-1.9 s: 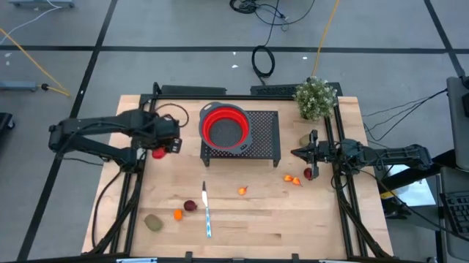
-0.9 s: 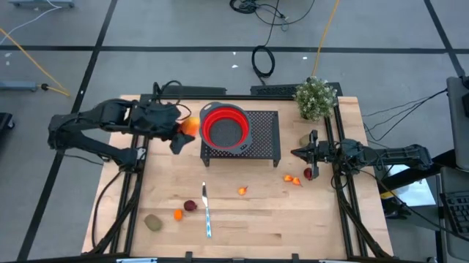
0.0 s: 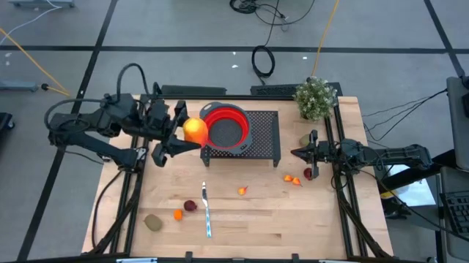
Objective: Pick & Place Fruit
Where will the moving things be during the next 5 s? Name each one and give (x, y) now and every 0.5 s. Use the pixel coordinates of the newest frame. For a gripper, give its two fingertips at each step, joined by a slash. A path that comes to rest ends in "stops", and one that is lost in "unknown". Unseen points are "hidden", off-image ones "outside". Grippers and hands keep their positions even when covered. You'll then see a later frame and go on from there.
red-orange mango: (195, 131) (196, 123) (201, 121) (209, 118) (219, 116) (229, 113) (233, 117) (232, 123) (231, 125) (230, 130) (230, 132)
robot's left gripper: (207, 128)/(202, 143) (208, 119)/(204, 130) (205, 119)/(210, 121) (218, 129)/(226, 134) (220, 122)/(228, 128) (229, 113)/(237, 121) (228, 114)/(237, 123) (226, 121)/(235, 128) (225, 122)/(234, 129) (226, 125)/(235, 132) (224, 128)/(233, 135)

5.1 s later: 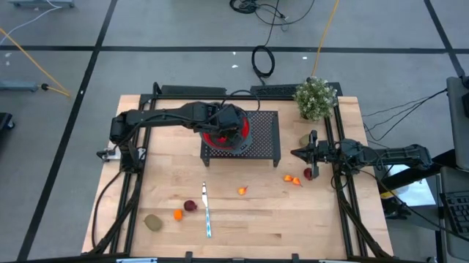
robot's left gripper: (224, 128)/(233, 135) (225, 128)/(233, 136) (224, 129)/(234, 137) (225, 128)/(233, 137) (224, 129)/(233, 138) (224, 128)/(234, 138) (221, 125)/(233, 138) (213, 123)/(224, 134) (203, 132)/(211, 145) (198, 149)/(205, 163) (182, 164)/(193, 176)

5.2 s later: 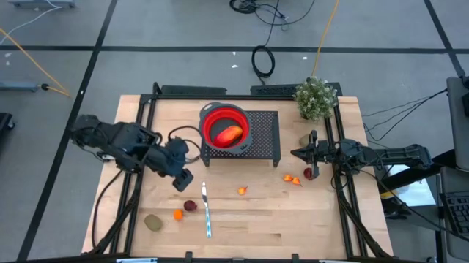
robot's left gripper: (178, 169)/(191, 181) (180, 177)/(194, 190) (185, 185)/(198, 199) (188, 189)/(200, 204) (188, 190)/(199, 206) (167, 194)/(178, 209) (147, 197)/(162, 208) (137, 209)/(155, 215) (139, 217)/(158, 218) (138, 218)/(158, 217) (140, 223)/(159, 223)

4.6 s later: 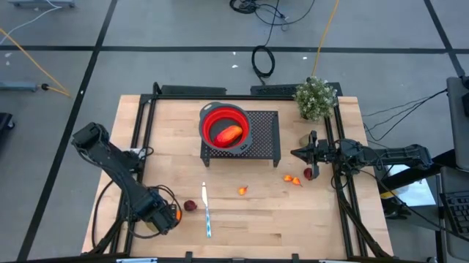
robot's left gripper: (139, 218)/(158, 217) (139, 223)/(158, 222) (139, 222)/(157, 222) (140, 222)/(158, 221) (142, 221)/(160, 220) (140, 224)/(158, 224) (142, 225)/(160, 225) (143, 226)/(161, 226) (147, 232)/(162, 232) stops

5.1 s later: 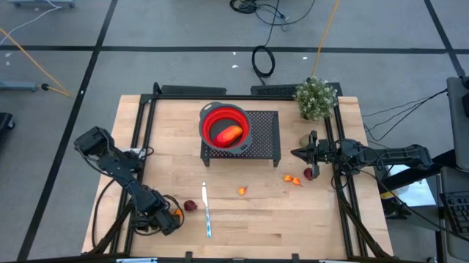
brown kiwi: (153, 223) (153, 223) hidden hidden hidden hidden hidden (171, 194) (182, 191) (195, 187) (201, 185)
robot's left gripper: (148, 229)/(162, 229) (149, 229)/(163, 229) (151, 227)/(165, 228) (151, 227)/(165, 227) (151, 225)/(163, 226) (152, 225)/(163, 225) (150, 220)/(162, 220) (166, 206)/(176, 206) (187, 196)/(194, 197) (203, 192)/(208, 196) (206, 186)/(211, 196)

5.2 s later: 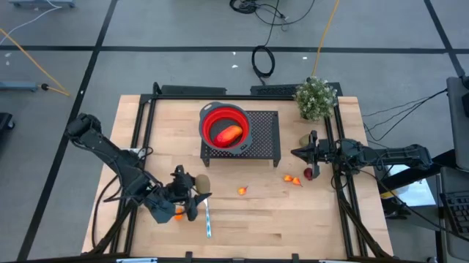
brown kiwi: (202, 184) (209, 175) (210, 175) (215, 163) (221, 151) (220, 158) (224, 157) (227, 149) (226, 126) (225, 112) (226, 116)
robot's left gripper: (208, 181)/(213, 192) (213, 169)/(217, 182) (214, 169)/(218, 182) (216, 162)/(222, 171) (230, 150)/(234, 159) (234, 162)/(225, 174) (220, 167)/(206, 179) (237, 155)/(237, 162) (226, 122)/(232, 129) (228, 108)/(234, 117) (225, 121)/(231, 129)

